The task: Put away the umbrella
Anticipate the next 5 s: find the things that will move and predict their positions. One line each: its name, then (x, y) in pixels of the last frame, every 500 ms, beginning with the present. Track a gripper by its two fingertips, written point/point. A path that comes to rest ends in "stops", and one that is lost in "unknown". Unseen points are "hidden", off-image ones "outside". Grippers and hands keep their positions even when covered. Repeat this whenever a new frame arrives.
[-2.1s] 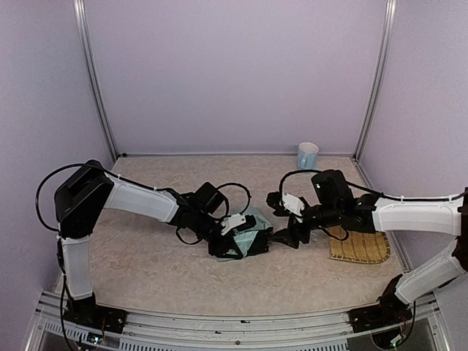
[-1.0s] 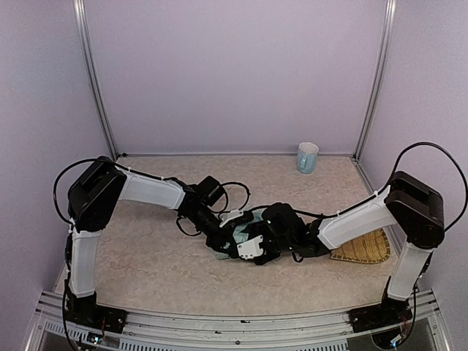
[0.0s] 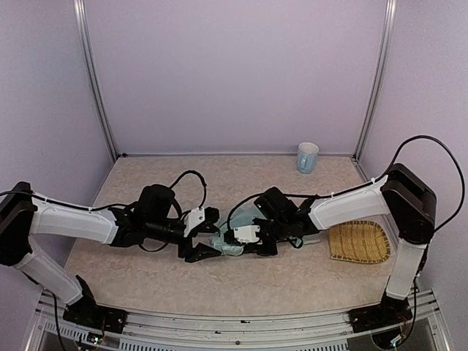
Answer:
mint green folding umbrella: (252, 234) (252, 240) (252, 247) (253, 245) (254, 244) (254, 243) (254, 242) (254, 240) (257, 224) (254, 216) (251, 229)
robot's left gripper: (218, 231)/(220, 253) (221, 244)/(222, 272) (231, 241)/(230, 266) (236, 249)/(236, 262) (240, 248)/(239, 259) (239, 249)/(239, 259) (239, 249)/(239, 258) (237, 248)/(236, 260) (221, 218)/(224, 239) (221, 211)/(224, 232) (213, 217)/(217, 240)
robot's right gripper: (246, 252)/(245, 245) (244, 259)/(243, 254) (245, 263)/(244, 260) (247, 260)/(245, 255) (261, 250)/(261, 232) (257, 266)/(257, 234) (247, 263)/(245, 233) (244, 254)/(243, 243) (250, 228)/(252, 217) (262, 198)/(265, 186) (253, 230)/(254, 218)

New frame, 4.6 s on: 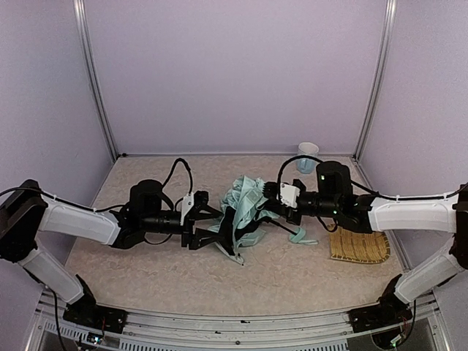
mint green folding umbrella: (252, 216) (251, 234) (250, 241) (251, 245) (252, 248) (252, 247) (252, 247) (252, 247) (252, 247) (253, 250) (253, 252)
robot's left gripper: (221, 215)/(223, 236) (221, 224)/(224, 246) (229, 228)/(233, 251) (220, 235)/(226, 260) (231, 258)/(235, 275) (246, 260)/(252, 276) (248, 268)/(248, 268) (225, 257)/(232, 273) (246, 267)/(246, 268) (232, 281)/(232, 281) (227, 287)/(227, 287)
robot's right gripper: (262, 206)/(264, 193) (250, 236)/(251, 224) (251, 254)/(251, 221) (261, 261)/(255, 225) (262, 272)/(258, 237) (250, 255)/(257, 222) (253, 258)/(260, 225) (256, 257)/(261, 223) (255, 257)/(259, 222) (263, 267)/(261, 233) (267, 259)/(259, 218)

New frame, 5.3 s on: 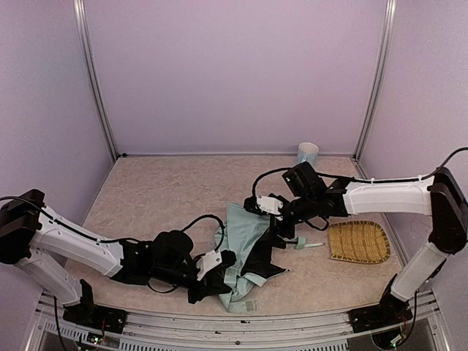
mint green folding umbrella: (252, 253) (243, 256) (249, 224) (258, 199) (263, 205) (254, 234) (249, 246) (247, 249) (245, 252) (248, 254) (252, 254)
robot's left gripper: (230, 290)/(230, 290) (226, 300)/(226, 300) (218, 285)/(218, 285) (228, 229)/(228, 229) (247, 200)/(247, 201) (241, 223)/(241, 224) (228, 214)/(230, 226) (189, 162)/(204, 175) (175, 184)/(189, 205) (208, 263)/(211, 290) (231, 256)/(232, 279)
robot's right gripper: (257, 243)/(260, 214) (246, 254)/(247, 241) (250, 239)/(251, 234) (269, 199)/(271, 191) (271, 229)/(271, 220) (258, 269)/(256, 261) (252, 278)/(250, 270) (251, 278)/(250, 271) (248, 280)/(246, 273) stops

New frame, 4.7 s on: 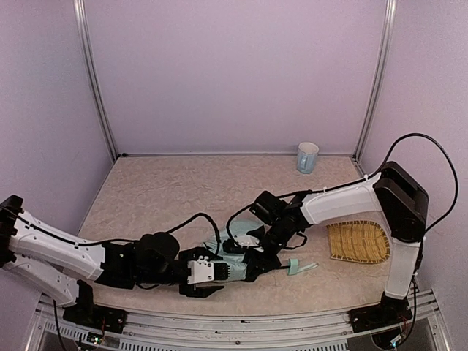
mint green folding umbrella: (250, 254) (253, 254) (255, 253) (256, 252) (255, 251) (254, 251) (253, 251) (254, 249) (254, 250) (255, 250) (258, 244)
robot's left gripper: (222, 260)/(223, 287) (235, 262)/(235, 280) (242, 268)/(242, 276) (241, 268)/(241, 273) (242, 268)/(242, 272) (241, 268)/(241, 271) (237, 263)/(235, 275) (216, 238)/(220, 273) (241, 245)/(239, 282) (237, 247)/(236, 270) (245, 259)/(245, 267)
robot's right gripper: (247, 279)/(245, 274) (251, 278)/(249, 273) (262, 274)/(263, 258) (268, 260)/(272, 229) (255, 281)/(250, 247) (247, 272)/(244, 255) (246, 273)/(244, 261) (246, 272)/(245, 262) (247, 271)/(246, 265) (245, 266)/(245, 264) (251, 257)/(251, 255)

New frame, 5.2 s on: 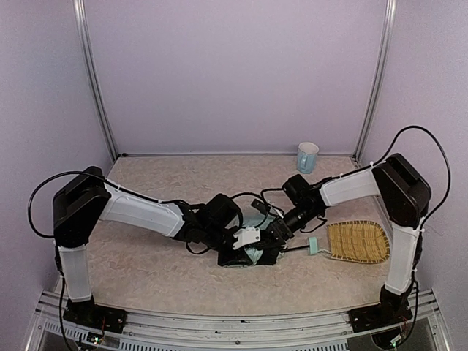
mint green folding umbrella: (259, 242) (260, 243) (259, 248) (255, 247) (254, 247) (252, 246) (250, 241) (249, 241) (252, 249) (255, 251) (257, 248)
robot's left gripper: (249, 258)/(249, 266) (248, 258)/(248, 263) (244, 262)/(243, 265) (239, 262)/(239, 264) (238, 263)/(238, 264) (237, 263)/(237, 265) (221, 235)/(223, 249) (222, 230)/(224, 253) (233, 251)/(230, 275) (234, 263)/(233, 270) (238, 261)/(238, 267)
robot's right gripper: (257, 247)/(259, 244) (275, 237)/(280, 216) (260, 262)/(259, 231) (252, 265)/(248, 240) (252, 274)/(246, 244) (249, 264)/(247, 251) (244, 259)/(244, 253) (244, 257)/(244, 253) (247, 266)/(246, 264) (248, 262)/(249, 258) (267, 241)/(271, 226)

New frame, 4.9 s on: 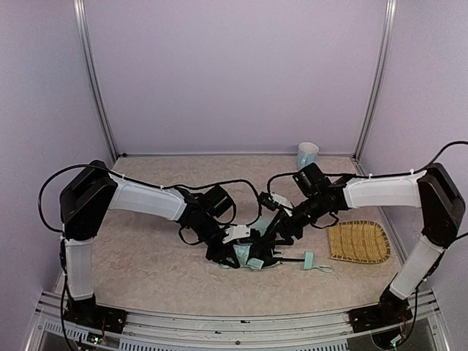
mint green folding umbrella: (257, 248) (256, 247) (254, 246) (254, 244) (262, 236) (267, 207) (267, 171) (264, 149) (265, 143) (271, 152) (275, 173)
robot's left gripper: (238, 261)/(237, 267) (237, 262)/(237, 265) (236, 264)/(236, 267) (235, 260)/(235, 267) (228, 239)/(230, 258) (201, 177)/(215, 208) (221, 158)/(231, 182) (245, 184)/(249, 208) (257, 203)/(257, 203) (250, 195)/(250, 195) (252, 180)/(252, 181)
robot's right gripper: (265, 242)/(268, 230) (256, 269)/(254, 240) (251, 263)/(248, 241) (250, 257)/(249, 246) (255, 246)/(256, 235) (263, 218)/(266, 206) (268, 166)/(272, 153) (264, 151)/(268, 137) (263, 151)/(267, 137) (277, 155)/(279, 142) (268, 191)/(268, 177)

